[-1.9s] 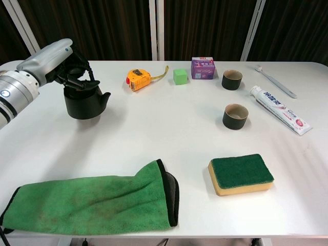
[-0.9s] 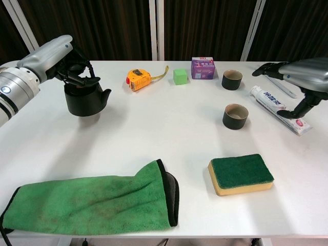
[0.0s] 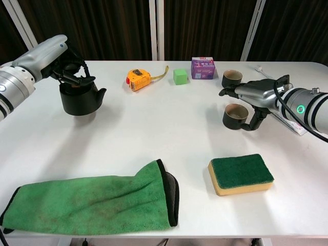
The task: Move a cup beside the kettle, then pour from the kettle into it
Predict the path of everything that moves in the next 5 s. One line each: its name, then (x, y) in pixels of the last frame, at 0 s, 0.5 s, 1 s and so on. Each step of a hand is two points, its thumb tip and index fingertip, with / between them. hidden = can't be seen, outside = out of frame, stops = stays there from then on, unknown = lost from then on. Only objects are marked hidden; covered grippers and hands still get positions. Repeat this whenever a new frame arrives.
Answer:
black kettle: (80, 92) (79, 93) (77, 90) (72, 87) (66, 82) (56, 76) (46, 73) (41, 72) (40, 72) (48, 74) (71, 78)
small dark teacup: (235, 116) (235, 116) (228, 112) (202, 104) (178, 101) (166, 105) (157, 108) (153, 111) (151, 112) stops
left robot hand: (94, 78)/(72, 65) (93, 80)/(71, 67) (90, 76)/(68, 63) (85, 73)/(62, 60) (78, 66)/(54, 54) (67, 60)/(43, 48) (57, 56)/(32, 44) (52, 55)/(27, 43) (51, 54)/(26, 43) (60, 58)/(37, 46) (84, 64)/(62, 51)
right robot hand: (241, 126)/(219, 95) (241, 127)/(224, 105) (234, 121)/(219, 101) (207, 113)/(194, 93) (183, 110)/(169, 90) (171, 113)/(158, 94) (162, 116)/(149, 98) (159, 118)/(145, 101) (163, 114)/(145, 86) (216, 80)/(199, 40) outside

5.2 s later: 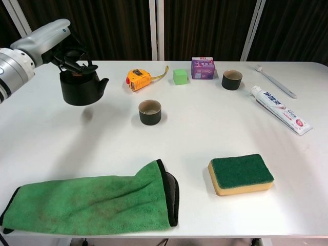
black kettle: (82, 80) (99, 84) (107, 85) (117, 85) (120, 85) stops
left robot hand: (96, 67)/(75, 53) (115, 72)/(97, 58) (124, 74)/(106, 60) (136, 75)/(120, 60) (140, 76)/(125, 61) (140, 77)/(127, 62) (141, 79)/(129, 64) (141, 79)/(130, 64) (141, 79)/(131, 65) (142, 80)/(132, 66) (143, 82)/(135, 68)

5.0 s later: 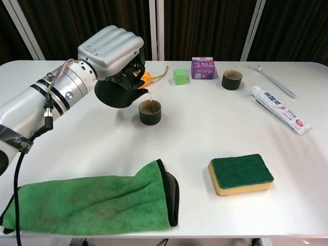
black kettle: (120, 87) (118, 86) (117, 87) (117, 87) (116, 87) (116, 87) (116, 87) (116, 87) (118, 87) (118, 79) (93, 77)
left robot hand: (143, 83)/(135, 68) (142, 82)/(134, 68) (141, 83)/(134, 69) (141, 84)/(134, 69) (140, 85)/(133, 70) (140, 85)/(133, 70) (140, 84)/(133, 70) (140, 84)/(133, 70) (142, 84)/(134, 69) (139, 70)/(126, 55) (108, 61)/(86, 48)

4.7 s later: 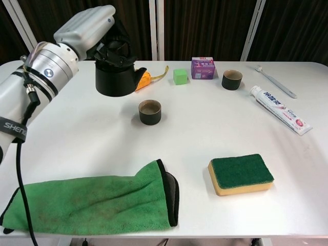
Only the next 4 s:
black kettle: (117, 72) (72, 82) (54, 96) (55, 104) (54, 107) stops
left robot hand: (136, 59)/(118, 43) (84, 63)/(58, 52) (66, 80)/(43, 70) (69, 90)/(46, 80) (68, 94)/(46, 85) (69, 100)/(47, 86) (72, 101)/(52, 85) (71, 95)/(58, 73) (40, 79)/(30, 50)

